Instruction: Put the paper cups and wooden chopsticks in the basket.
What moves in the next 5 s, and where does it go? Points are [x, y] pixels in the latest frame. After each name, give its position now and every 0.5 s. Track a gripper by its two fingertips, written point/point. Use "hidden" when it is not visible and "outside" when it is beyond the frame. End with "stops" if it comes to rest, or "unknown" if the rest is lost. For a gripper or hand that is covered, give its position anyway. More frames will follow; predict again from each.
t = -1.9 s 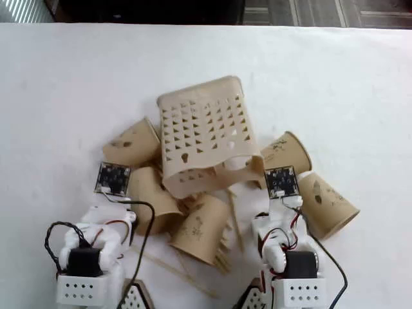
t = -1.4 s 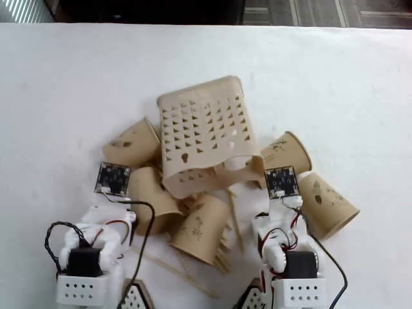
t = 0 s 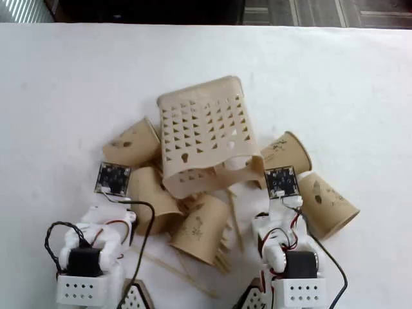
beige plastic basket: [207, 136] [203, 140] [205, 152] [205, 152] [205, 152] [205, 152] [200, 142] [197, 133] [207, 100] [213, 90] [219, 85]
brown paper cup: [133, 145] [128, 147] [124, 144] [127, 149] [127, 149] [127, 149] [122, 144] [127, 149] stops
brown paper cup: [154, 201] [148, 204] [135, 207] stops
left gripper: [120, 207]/[113, 206] [117, 203]/[111, 201] [108, 201]/[102, 200] stops
right gripper: [270, 211]/[277, 210] [277, 201]/[283, 200] [282, 184]/[288, 180] [248, 201]/[269, 179] [237, 202]/[256, 176] [227, 203]/[243, 174] [227, 178]/[236, 161] [232, 142]/[239, 134] [233, 111]/[239, 104] [229, 99]/[235, 93] [225, 92]/[230, 86]

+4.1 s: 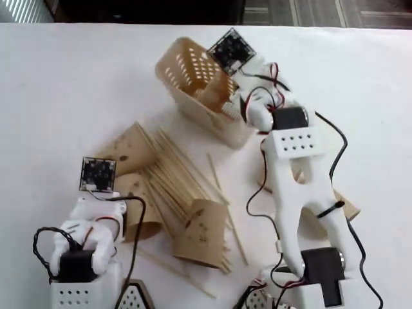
beige plastic basket: [209, 93] [214, 89] [220, 85] [222, 84] [214, 95] [214, 101] stops
brown paper cup: [325, 204] [325, 204] [325, 204] [325, 204] [325, 204] [325, 204] [325, 204] [325, 204] [325, 204] [330, 201] [355, 183]
brown paper cup: [286, 164] [286, 164] [286, 164] [286, 164] [286, 164] [286, 164] [286, 164] [286, 164] [286, 164] [283, 162] [270, 156]
right gripper: [233, 105]/[239, 98] [228, 98]/[234, 91] [224, 91]/[229, 84] [219, 86]/[223, 80] [213, 92]/[215, 83] [220, 95]/[224, 78] [259, 91]/[273, 69] [289, 138]/[310, 126] [315, 197]/[344, 198] [331, 215]/[349, 215] [349, 195]/[356, 198]

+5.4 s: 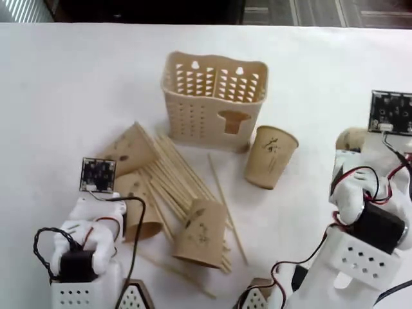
brown paper cup: [370, 152] [329, 87] [275, 77] [251, 81] [241, 87] [238, 91] stops
brown paper cup: [128, 151] [128, 151] [128, 151] [128, 151] [128, 151] [128, 151] [128, 151] [128, 151] [125, 148] [121, 143] [118, 140]
brown paper cup: [136, 207] [136, 207] [136, 207] [136, 207] [136, 207] [135, 207] [135, 207] [135, 207] [136, 207] [138, 207] [144, 188]
left gripper: [109, 200]/[103, 199] [109, 200]/[103, 199] [109, 200]/[103, 199] [109, 200]/[103, 199] [108, 200]/[102, 198] [99, 184]/[93, 182] [95, 184]/[84, 172] [122, 215]/[106, 184] [138, 224]/[124, 192] [135, 215]/[128, 199] [135, 186]/[131, 179]
right gripper: [359, 164]/[367, 165] [315, 98]/[323, 95] [266, 82]/[274, 77] [253, 88]/[261, 81] [246, 105]/[261, 92] [249, 134]/[273, 116] [263, 168]/[285, 151] [273, 181]/[294, 171] [280, 182]/[300, 176] [283, 182]/[302, 177] [285, 182]/[304, 178]

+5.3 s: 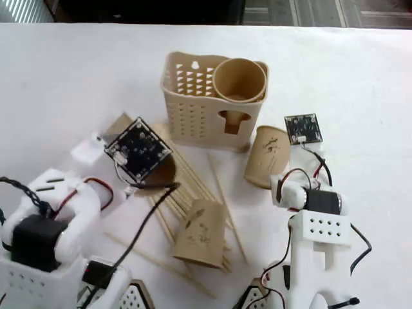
brown paper cup: [119, 142] hidden hidden hidden hidden [128, 151] stops
brown paper cup: [152, 160] [204, 99] [232, 90] [235, 89] [237, 84] [242, 80] [241, 83] [240, 85] stops
left gripper: [136, 149]/[131, 143] [183, 90]/[178, 84] [213, 84]/[207, 78] [233, 75]/[210, 71] [245, 61]/[212, 58] [248, 50]/[216, 48] [230, 58]/[198, 54] [212, 67]/[181, 61] [171, 82]/[142, 77] [114, 113]/[90, 112] [95, 143]/[78, 143]
right gripper: [285, 182]/[304, 178] [285, 182]/[304, 178] [284, 183]/[303, 179] [284, 183]/[303, 179] [284, 184]/[303, 180] [283, 184]/[303, 180] [282, 184]/[301, 180] [281, 184]/[300, 179] [265, 190]/[283, 181] [231, 215]/[243, 195] [209, 244]/[215, 219]

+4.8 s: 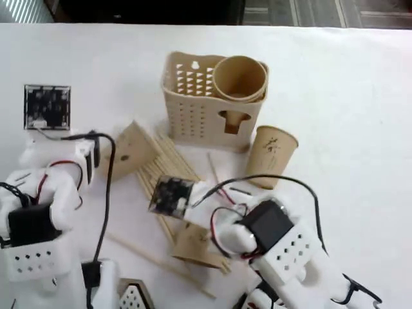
brown paper cup: [201, 234] [202, 232] [205, 220] [205, 216] [200, 213] [205, 197] [210, 187] [213, 160] [216, 127] [218, 95] [225, 85]
left gripper: [97, 136]/[79, 136] [91, 152]/[76, 153] [91, 152]/[76, 153] [91, 152]/[76, 153] [91, 152]/[76, 153] [92, 153]/[77, 154] [93, 153]/[77, 154] [94, 155]/[78, 157] [95, 158]/[79, 159] [96, 160]/[80, 162] [97, 161]/[80, 162]
right gripper: [212, 236]/[220, 212] [205, 256]/[207, 229] [207, 241]/[212, 219] [206, 238]/[211, 216] [202, 246]/[204, 223] [206, 222]/[209, 211] [213, 204]/[217, 196] [221, 173]/[226, 166] [229, 137]/[235, 132] [237, 102]/[244, 98] [244, 92]/[252, 88]

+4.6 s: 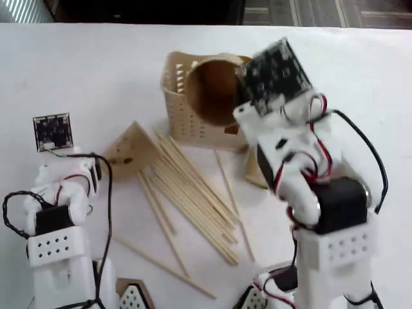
brown paper cup: [270, 156] [270, 156] [270, 156] [270, 156] [270, 156] [270, 156] [270, 156] [270, 156] [270, 156] [270, 156] [265, 173]
brown paper cup: [219, 89] [226, 84] [234, 79] [240, 76] [239, 81] stops
right gripper: [238, 95]/[246, 91] [246, 91]/[253, 88] [253, 86]/[261, 84] [259, 82]/[268, 80] [261, 79]/[274, 77] [310, 106]/[335, 108] [293, 129]/[313, 117] [283, 139]/[300, 126] [289, 130]/[306, 117] [293, 122]/[313, 118] [281, 153]/[301, 148]

